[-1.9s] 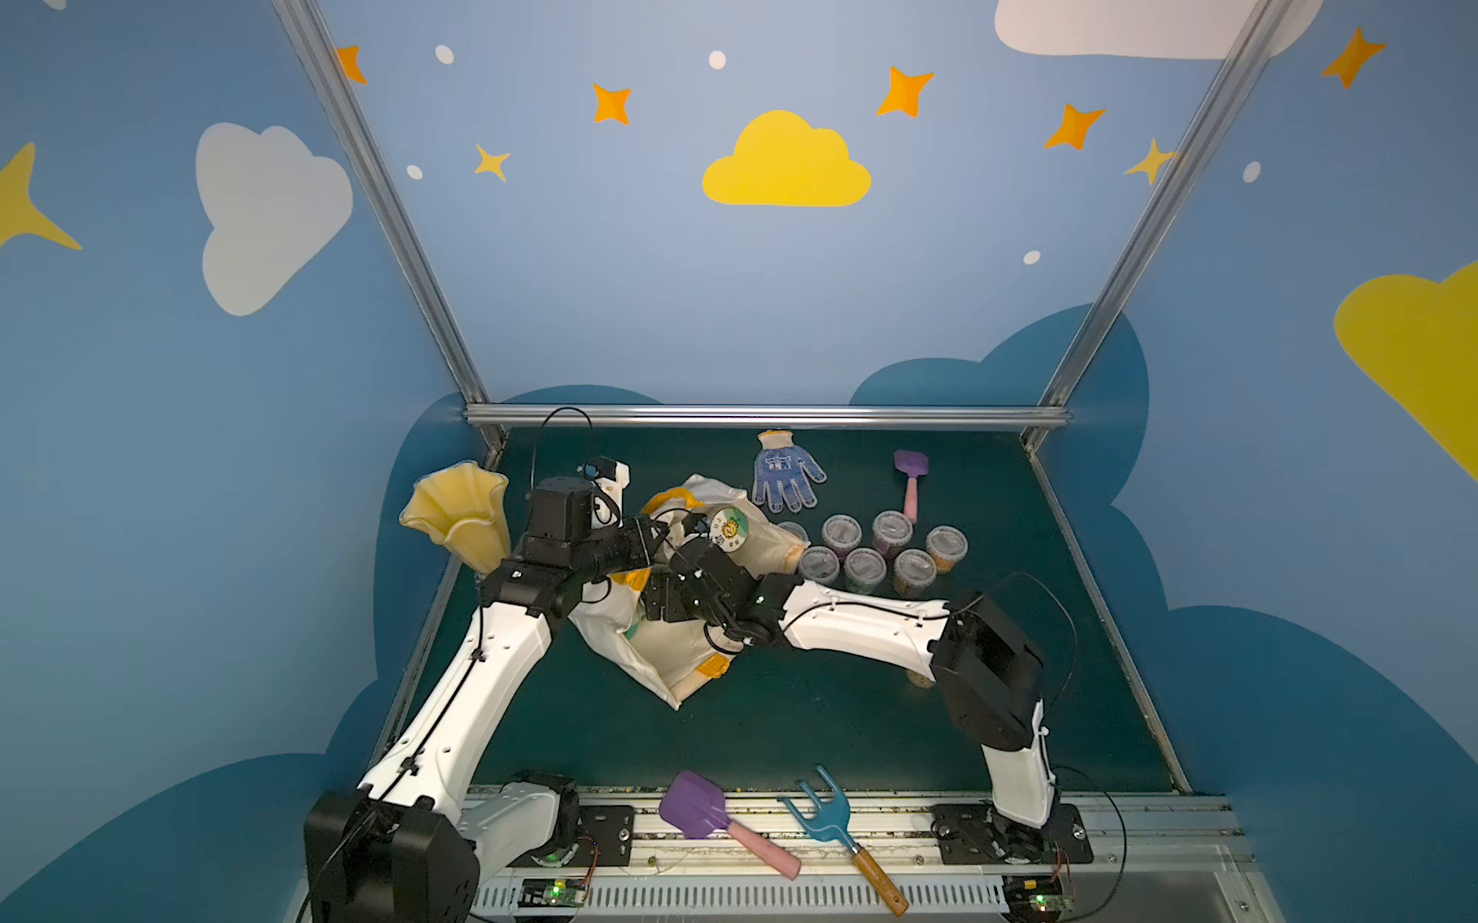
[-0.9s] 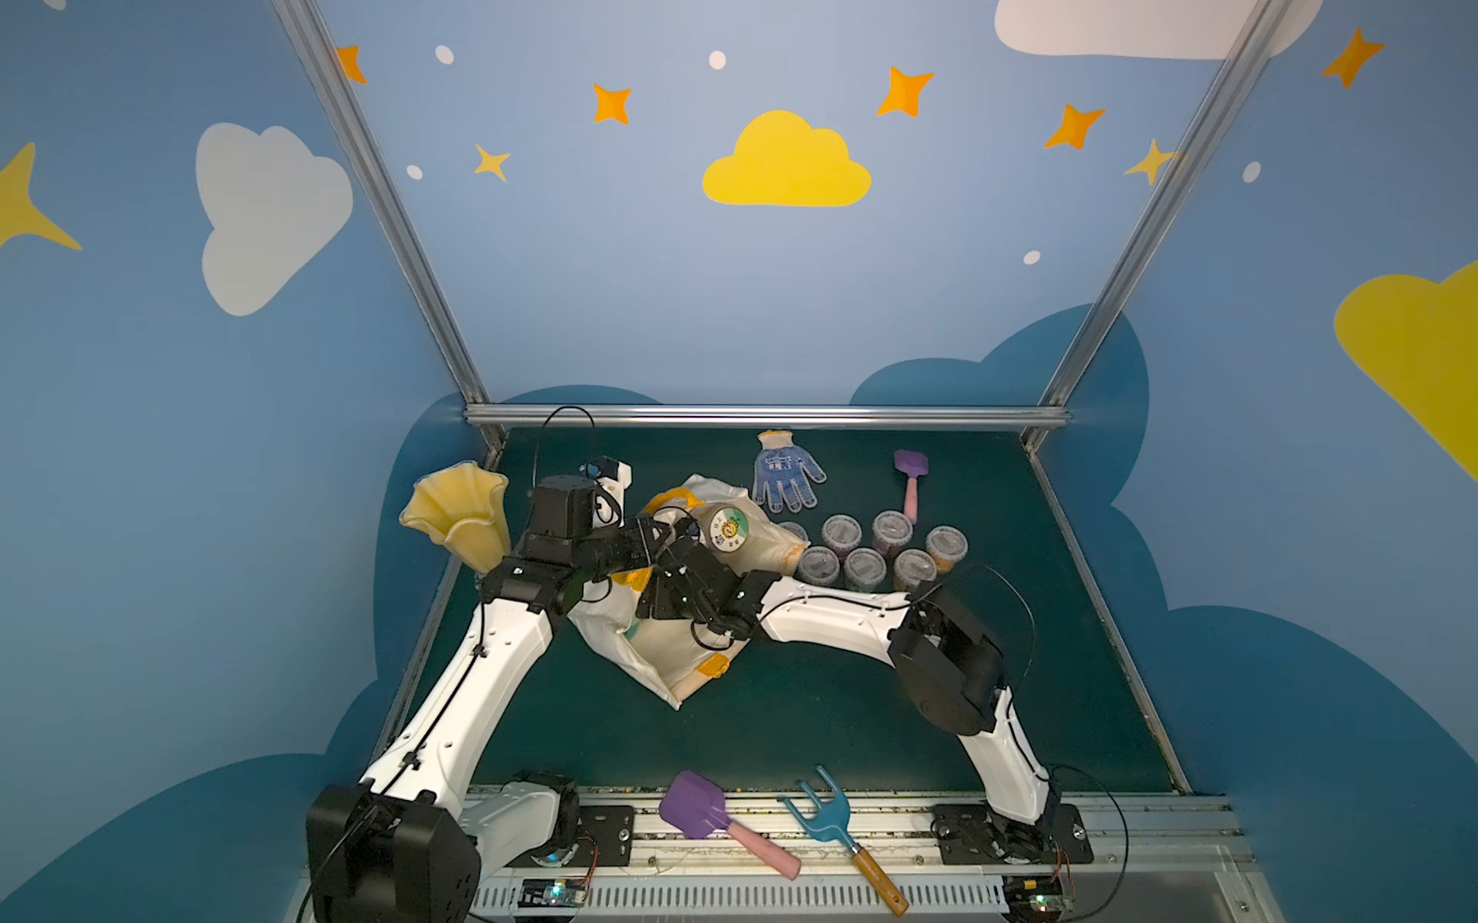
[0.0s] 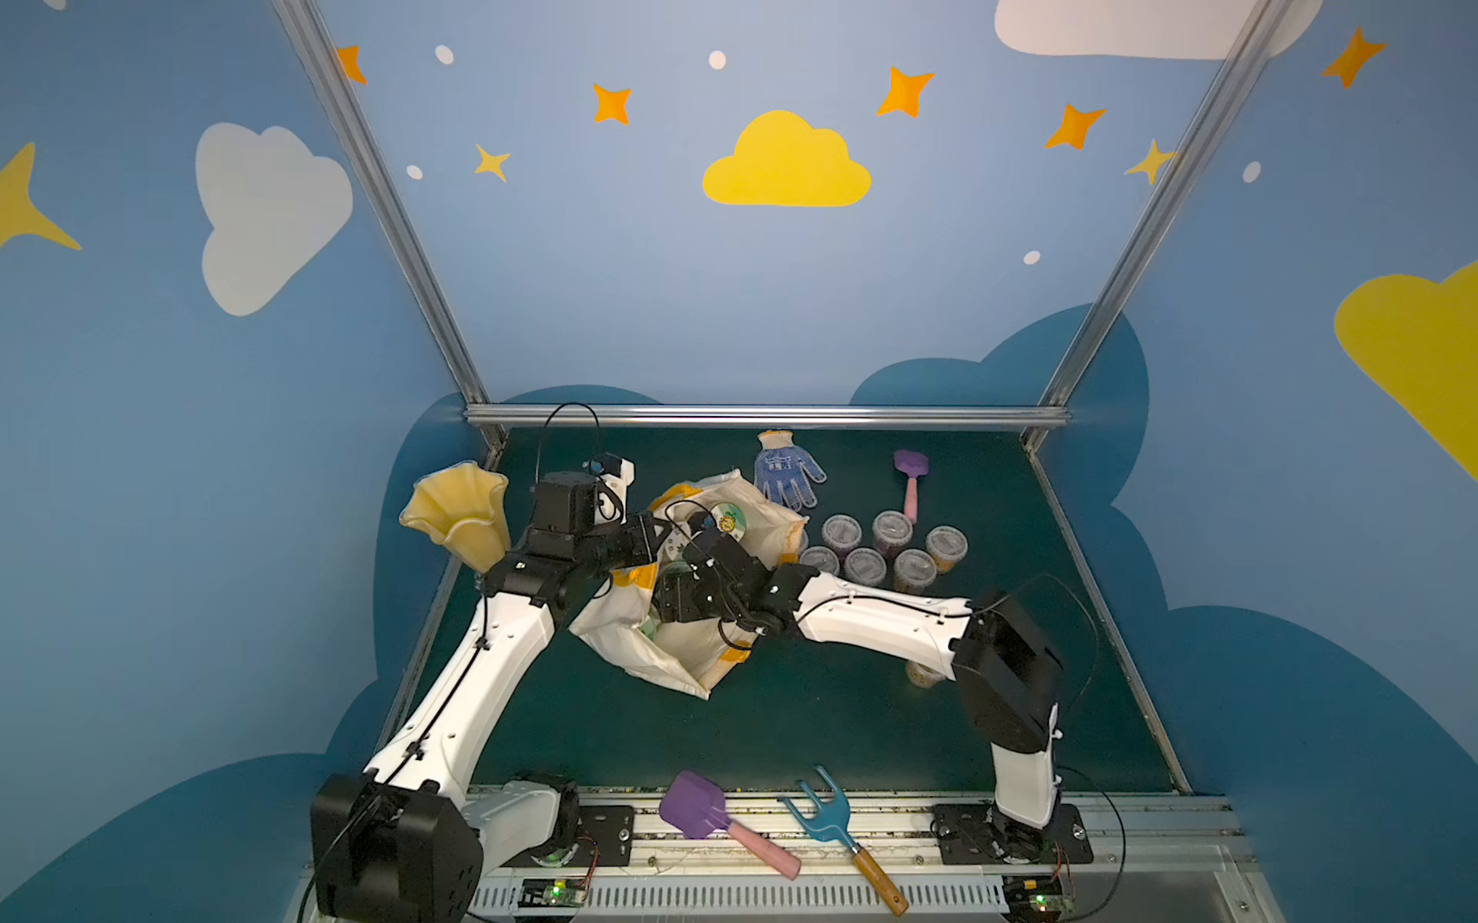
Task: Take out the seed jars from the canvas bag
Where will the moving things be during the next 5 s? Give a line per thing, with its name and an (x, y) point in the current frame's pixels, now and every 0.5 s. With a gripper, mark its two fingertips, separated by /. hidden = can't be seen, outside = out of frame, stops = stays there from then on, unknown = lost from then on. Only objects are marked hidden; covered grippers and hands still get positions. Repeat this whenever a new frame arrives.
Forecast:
seed jar with green label: (672, 579) (693, 565) (751, 581) (827, 602) (860, 627) (874, 637) stops
right gripper: (651, 607)/(656, 572) (672, 586)/(679, 551) (748, 600)/(753, 565) (827, 623)/(829, 588) (847, 641)/(872, 615) (850, 647)/(892, 625) (853, 635)/(892, 613) (810, 608)/(824, 582) (726, 590)/(726, 562) (687, 587)/(688, 558) (681, 590)/(685, 558)

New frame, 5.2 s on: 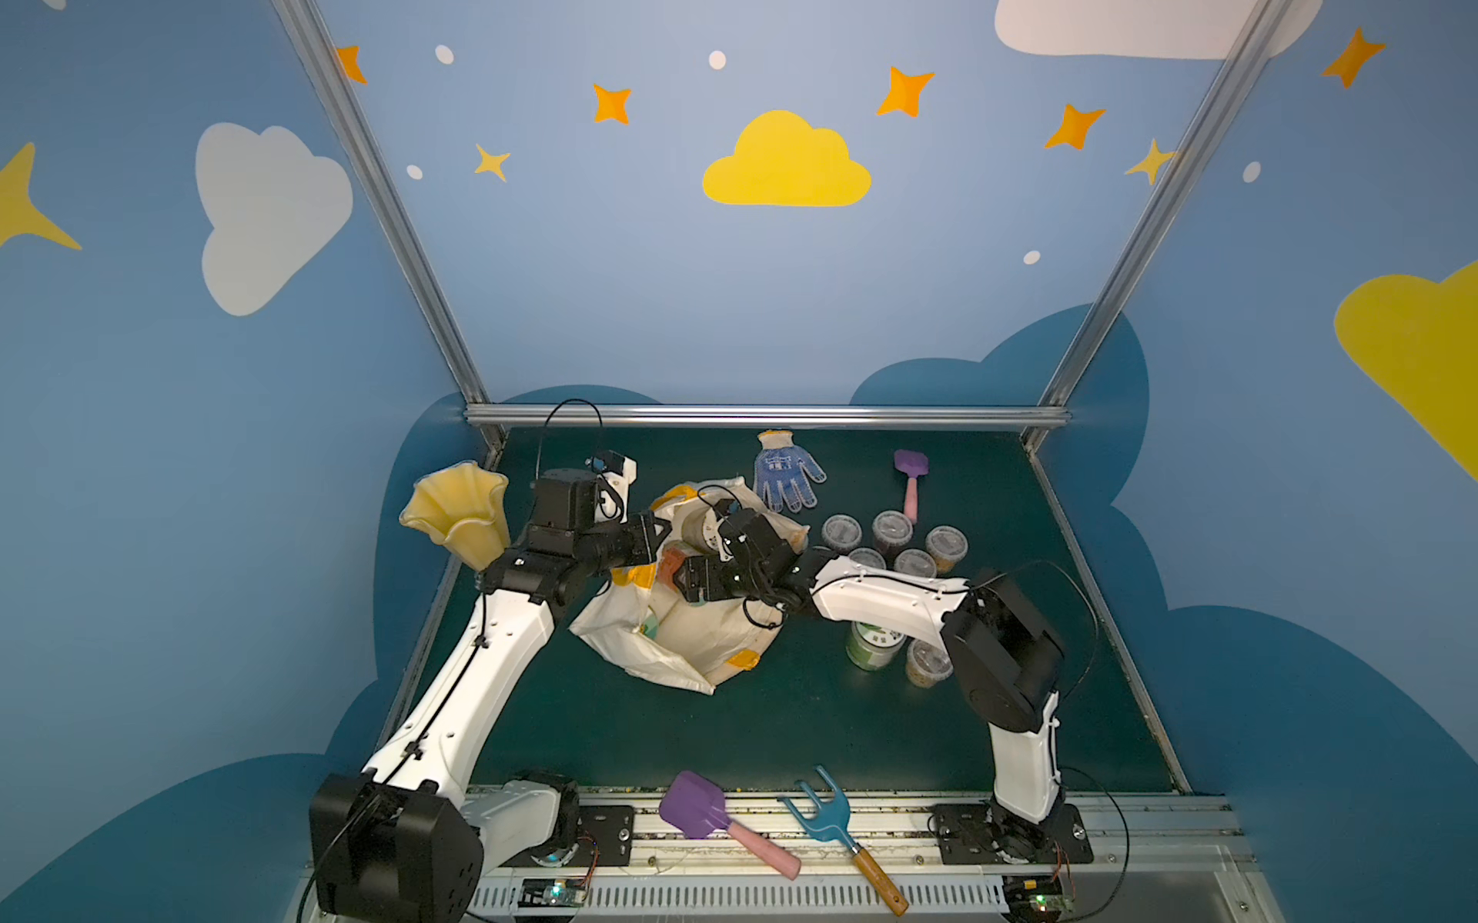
seed jar with red-orange label: (688, 572) (688, 572) (686, 570) (689, 562) (693, 553) (723, 559) (769, 575) (814, 599) (830, 631) stops
right gripper: (679, 591)/(684, 558) (679, 586)/(686, 554) (673, 592)/(680, 560) (677, 585)/(686, 554) (683, 576)/(694, 546) (716, 583)/(729, 551) (766, 600)/(781, 567) (815, 623)/(830, 588) (824, 647)/(842, 614) (815, 651)/(837, 618) (807, 648)/(833, 615)

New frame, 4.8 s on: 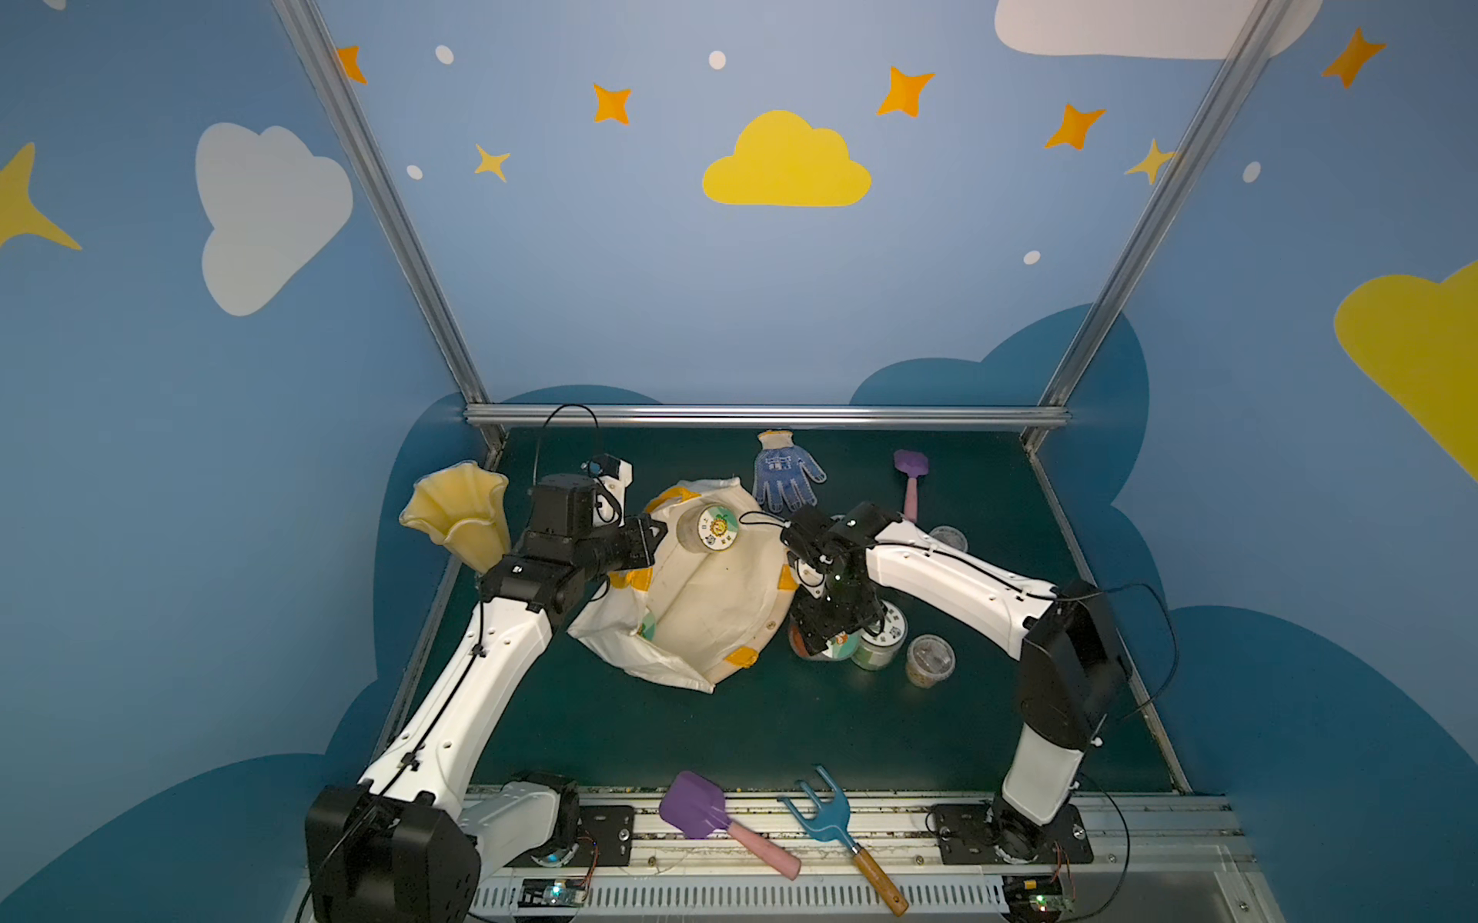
seed jar with red-orange label: (822, 635) (821, 632) (818, 626) (811, 622) (804, 621) stops
right gripper: (808, 648)/(834, 616) (805, 647)/(832, 613) (800, 641)/(829, 609) (790, 636)/(823, 608) (781, 632)/(820, 607) (797, 605)/(820, 581) (747, 595)/(762, 566) (715, 599)/(717, 565) (700, 585)/(702, 552) (691, 583)/(692, 550) (682, 590)/(682, 557)

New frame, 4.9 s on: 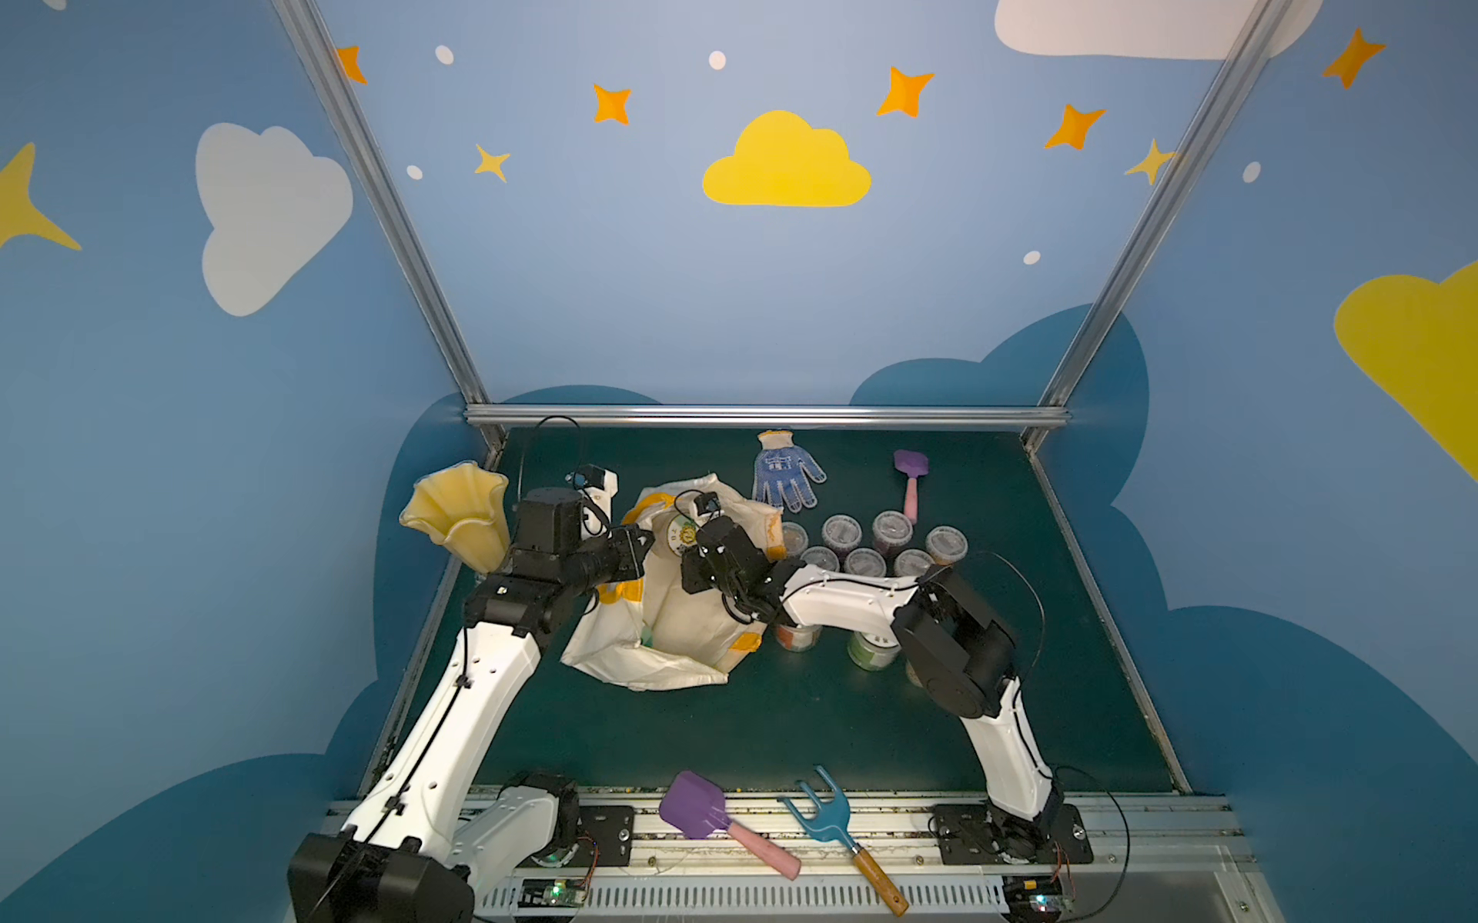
small seed jar with green and white picture lid: (640, 637) (640, 638) (640, 646) (636, 642) (624, 611) stops
right gripper: (684, 584)/(684, 551) (683, 601)/(680, 568) (704, 575)/(697, 547) (699, 576)/(688, 548) (706, 561)/(689, 533) (713, 580)/(697, 551) (705, 588)/(691, 555) (700, 594)/(689, 561) (697, 597)/(685, 566) (694, 605)/(682, 574) (695, 621)/(684, 588)

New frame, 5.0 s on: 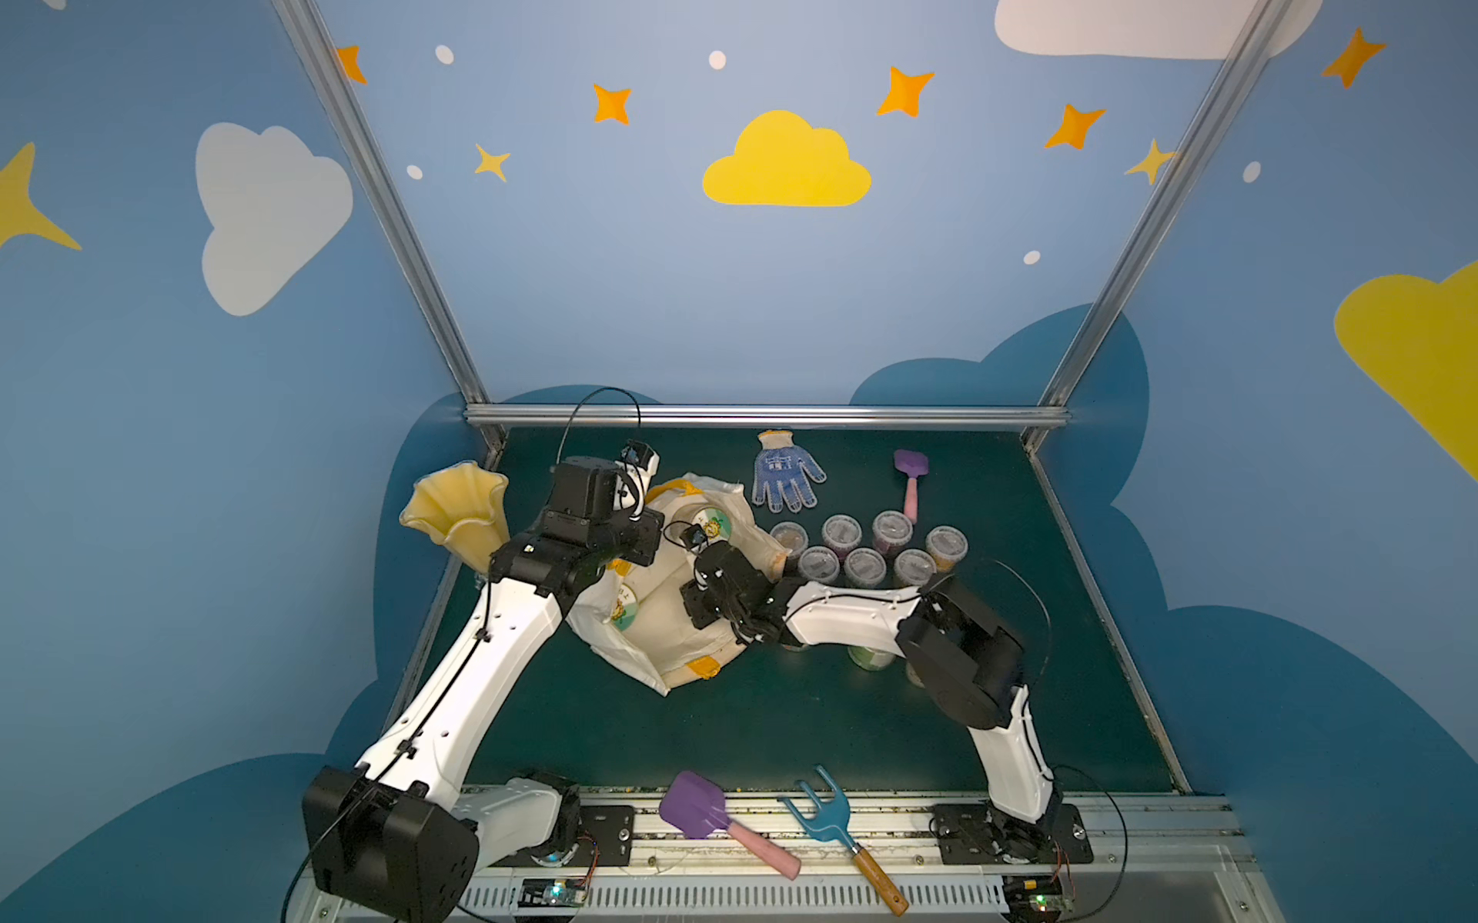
small seed jar with green and white picture lid: (621, 609) (624, 609) (624, 609) (635, 614) (648, 616) stops
right gripper: (695, 621)/(684, 588) (700, 579)/(686, 549) (695, 579)/(686, 551) (691, 563)/(688, 535) (682, 552)/(685, 522) (673, 543)/(678, 513) (667, 535)/(672, 505) (673, 538)/(673, 508) (691, 544)/(687, 514) (684, 535)/(683, 504) (677, 542)/(681, 510)

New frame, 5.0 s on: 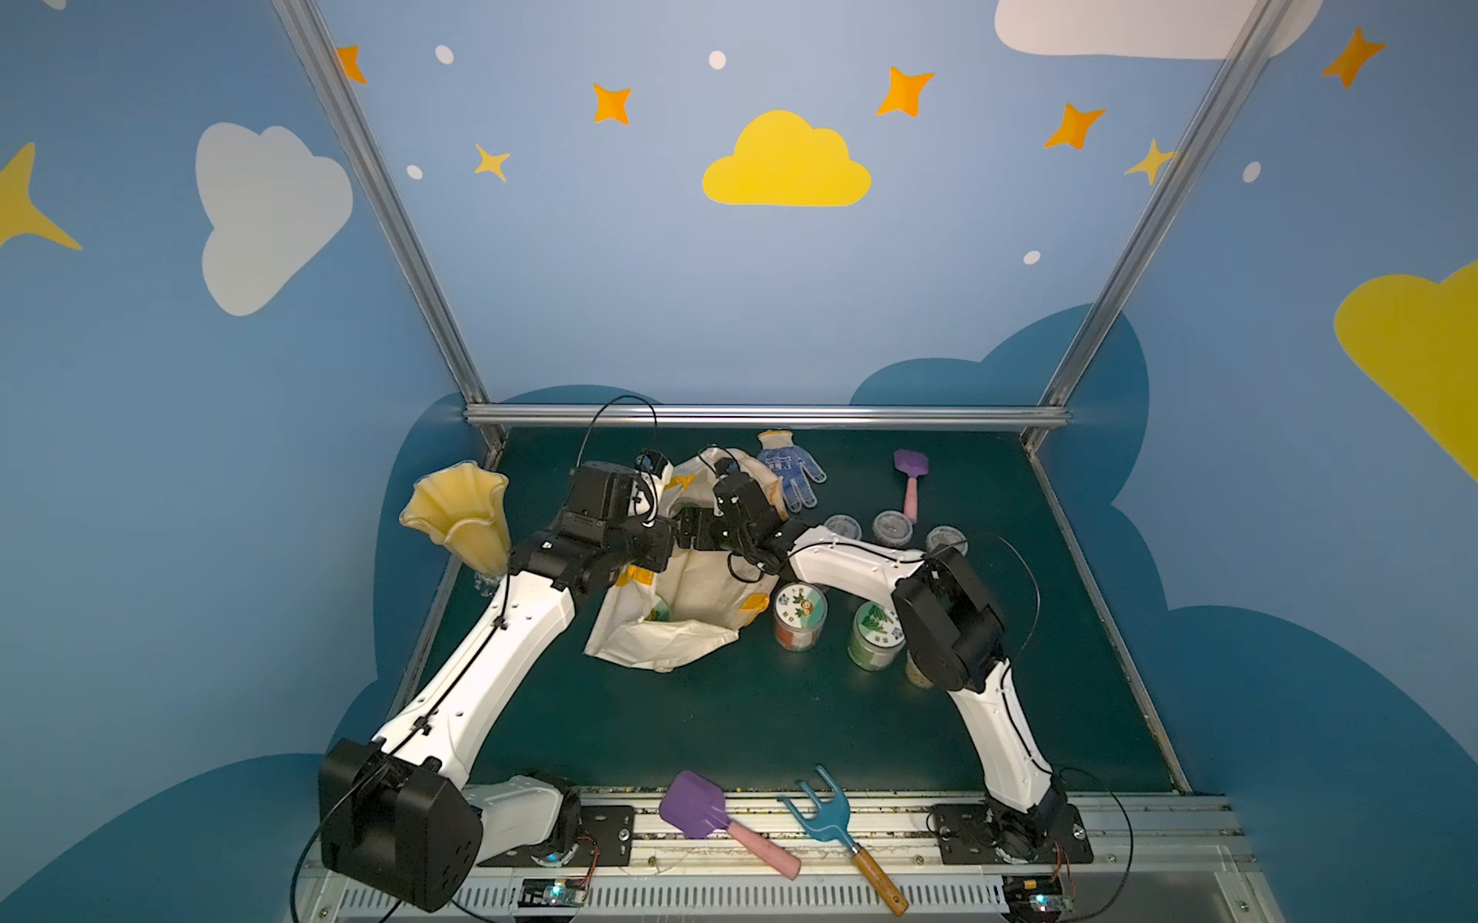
tan seed jar with sunflower lid: (697, 524) (695, 524) (695, 524) (701, 527) (709, 526) (751, 547) (817, 586) (858, 637) (855, 680) stops
right gripper: (677, 542)/(681, 510) (672, 540)/(677, 508) (672, 540)/(677, 508) (681, 545)/(684, 513) (694, 541)/(696, 509) (741, 563)/(742, 529) (809, 605)/(810, 569) (846, 656)/(855, 620) (835, 693)/(863, 662) (825, 689)/(862, 665) (820, 676)/(842, 645)

